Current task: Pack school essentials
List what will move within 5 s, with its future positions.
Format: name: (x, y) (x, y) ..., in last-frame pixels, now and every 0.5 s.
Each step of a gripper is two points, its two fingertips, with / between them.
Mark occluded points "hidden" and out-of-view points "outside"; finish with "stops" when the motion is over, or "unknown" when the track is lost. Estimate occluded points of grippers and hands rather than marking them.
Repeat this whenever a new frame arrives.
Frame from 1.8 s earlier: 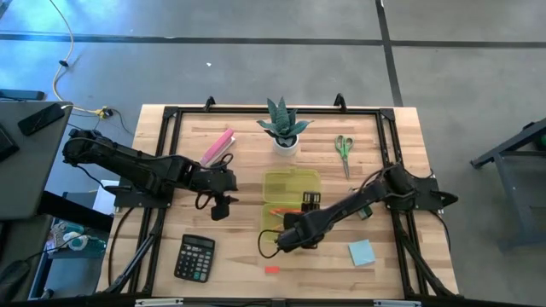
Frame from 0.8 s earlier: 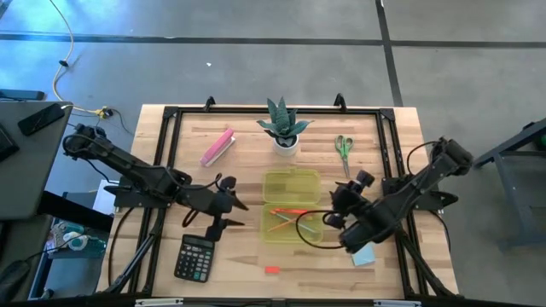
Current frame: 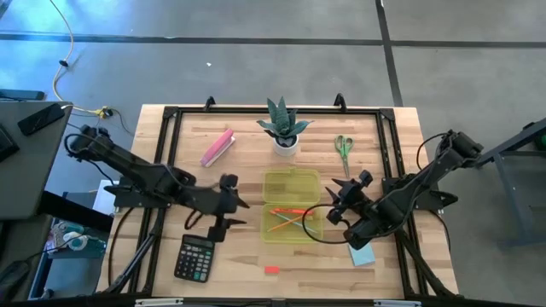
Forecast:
robot's left gripper: (250, 209)/(247, 223) (248, 235)/(244, 247) (251, 255)/(247, 268) (261, 266)/(257, 279) (266, 263)/(263, 276) (271, 264)/(268, 278) (273, 263)/(270, 275) stops
robot's right gripper: (326, 187)/(332, 180) (325, 187)/(330, 180) (324, 190)/(330, 183) (319, 202)/(324, 195) stops

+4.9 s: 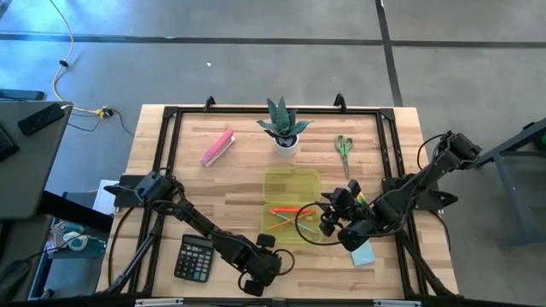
robot's left gripper: (271, 264)/(269, 272) (268, 267)/(267, 271) (269, 268)/(268, 273) (270, 269)/(268, 274) (279, 269)/(277, 273) (291, 240)/(290, 244) (294, 227)/(293, 231) (296, 218)/(294, 229) (287, 214)/(285, 226) (272, 215)/(270, 225) (254, 218)/(252, 227)

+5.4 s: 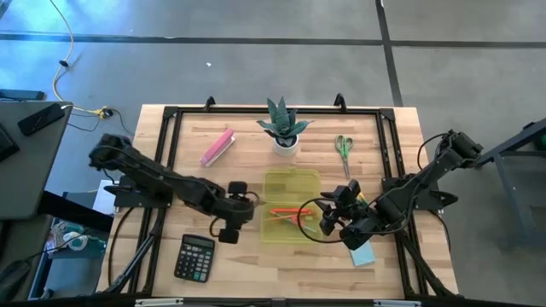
robot's left gripper: (249, 212)/(248, 221) (247, 209)/(245, 218) (249, 206)/(247, 214) (250, 201)/(248, 209) (251, 201)/(249, 209) (250, 201)/(248, 209) (250, 201)/(248, 209) (249, 201)/(247, 209) (248, 201)/(246, 209) (248, 199)/(246, 206) (248, 196)/(246, 204)
robot's right gripper: (315, 200)/(320, 193) (315, 176)/(321, 171) (344, 148)/(352, 147) (347, 139)/(358, 138) (344, 141)/(354, 140) (338, 143)/(348, 142) (338, 142)/(348, 142) (339, 146)/(348, 145) (341, 146)/(345, 146) (341, 146)/(345, 145) (342, 141)/(345, 140)

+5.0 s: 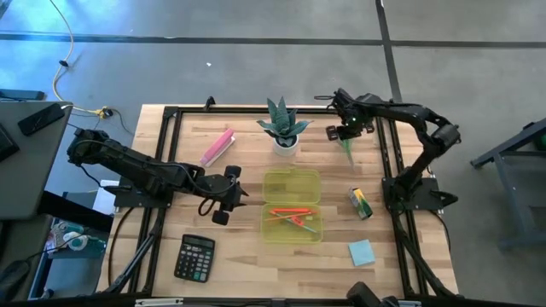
green scissors: (347, 148) (345, 142) (318, 154) (301, 179) (296, 202) (293, 216) (289, 224) (286, 227) stops
robot's left gripper: (248, 196)/(246, 204) (248, 196)/(246, 204) (248, 196)/(246, 204) (247, 196)/(245, 204) (247, 196)/(246, 204) (249, 196)/(247, 204) (249, 196)/(247, 204) (249, 196)/(247, 204) (248, 196)/(247, 204) (247, 193)/(245, 201) (235, 172)/(235, 179)
robot's right gripper: (342, 141)/(345, 140) (340, 128)/(343, 128) (317, 139)/(319, 138) (290, 177)/(292, 174) (288, 206)/(288, 202) (287, 217)/(286, 213) (288, 223)/(287, 215) (289, 220)/(289, 211) (307, 215)/(309, 207) (318, 209)/(322, 201) (318, 197)/(322, 189)

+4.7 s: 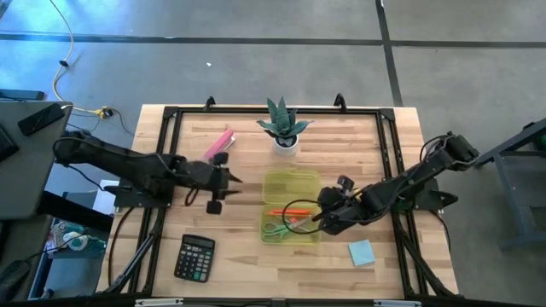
robot's left gripper: (243, 183)/(242, 191) (232, 169)/(232, 177) (222, 167)/(223, 174) stops
robot's right gripper: (318, 205)/(322, 197) (319, 192)/(323, 185) (320, 188)/(325, 181) (321, 186)/(326, 179) (332, 191)/(337, 185) (338, 210)/(344, 207) (348, 240)/(356, 238) (351, 256)/(361, 254) (352, 259)/(373, 251) stops

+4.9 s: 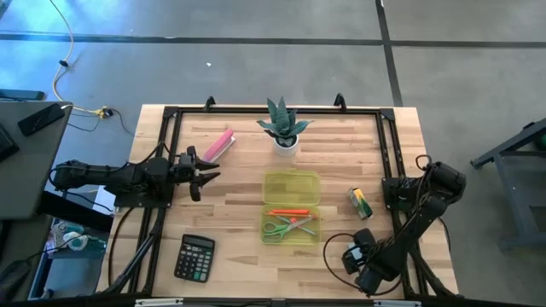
blue sticky note pad: (362, 252) (361, 252) (350, 248) (334, 242) hidden hidden hidden (305, 229) stops
robot's right gripper: (352, 258)/(372, 250) (351, 259)/(371, 252) (344, 255)/(361, 249) (323, 238)/(338, 227) (306, 222)/(314, 204) (300, 231)/(303, 212) (305, 237)/(308, 215) (306, 228)/(314, 207) (327, 210)/(345, 196) (347, 208)/(368, 199) (353, 211)/(368, 205)

